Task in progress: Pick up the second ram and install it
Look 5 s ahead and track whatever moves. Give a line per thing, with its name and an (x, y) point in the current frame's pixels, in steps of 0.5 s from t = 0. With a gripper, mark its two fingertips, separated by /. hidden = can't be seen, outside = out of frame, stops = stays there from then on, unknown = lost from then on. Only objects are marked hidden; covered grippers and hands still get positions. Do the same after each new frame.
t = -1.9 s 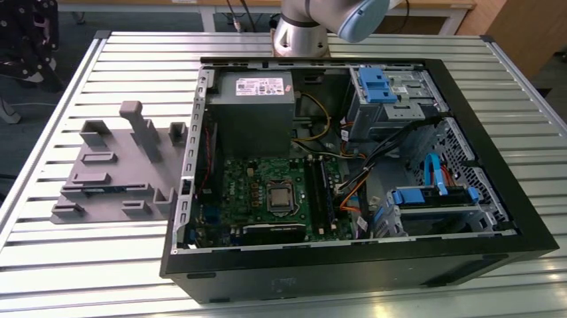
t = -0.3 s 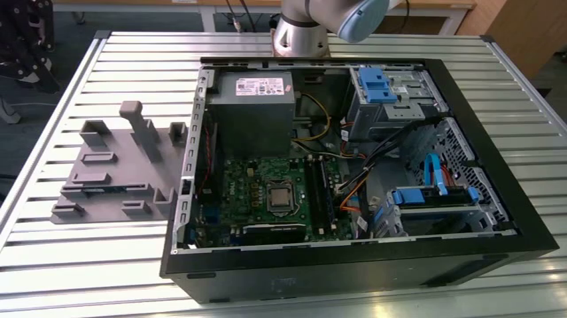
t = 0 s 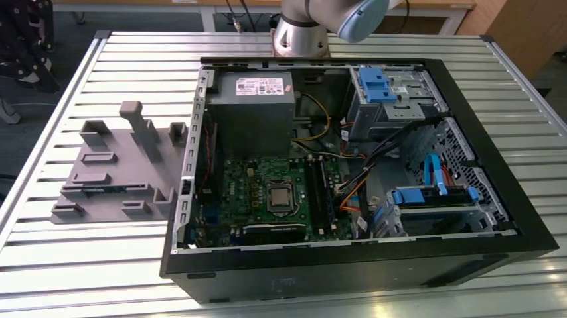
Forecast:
gripper: (49, 92)/(49, 92) (49, 92)/(49, 93) (50, 95)/(50, 95) (51, 96)/(51, 96) (52, 97)/(51, 97) (54, 100)/(54, 100) (55, 104)/(55, 104) (56, 109)/(56, 109) (57, 113)/(56, 116) (63, 112)/(55, 124) (66, 113)/(56, 130)

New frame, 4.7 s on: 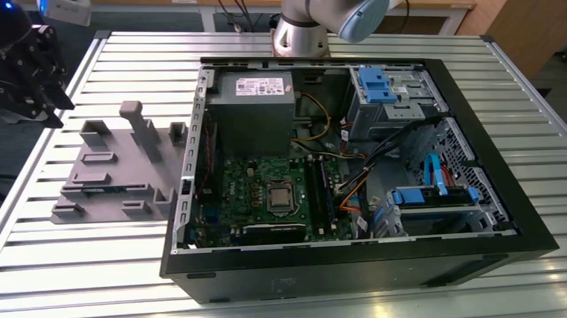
gripper: (65, 112)/(55, 127) (66, 114)/(57, 131) (68, 117)/(60, 134) (70, 119)/(62, 136) (71, 121)/(63, 138) (73, 123)/(65, 140) (73, 124)/(65, 141) (73, 125)/(65, 142) (74, 131)/(66, 148) (76, 135)/(69, 153) (78, 140)/(71, 157)

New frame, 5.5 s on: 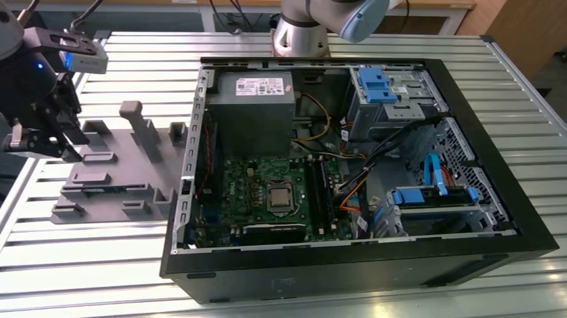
gripper: (81, 145)/(74, 162) (82, 151)/(77, 163) (84, 153)/(79, 165) (86, 158)/(81, 171) (88, 163)/(84, 175) (91, 167)/(86, 179) (94, 171)/(89, 184) (94, 172)/(90, 184) (95, 173)/(91, 186) (98, 174)/(93, 190) (100, 177)/(95, 193)

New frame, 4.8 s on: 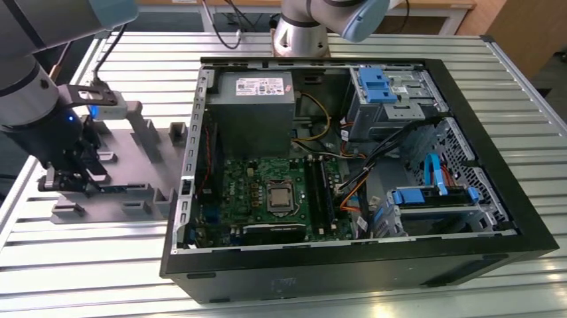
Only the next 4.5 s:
gripper: (100, 176)/(94, 192) (102, 179)/(97, 195) (104, 181)/(99, 197) (104, 183)/(100, 198) (104, 185)/(100, 196) (105, 185)/(101, 197) (104, 188)/(102, 195) stops

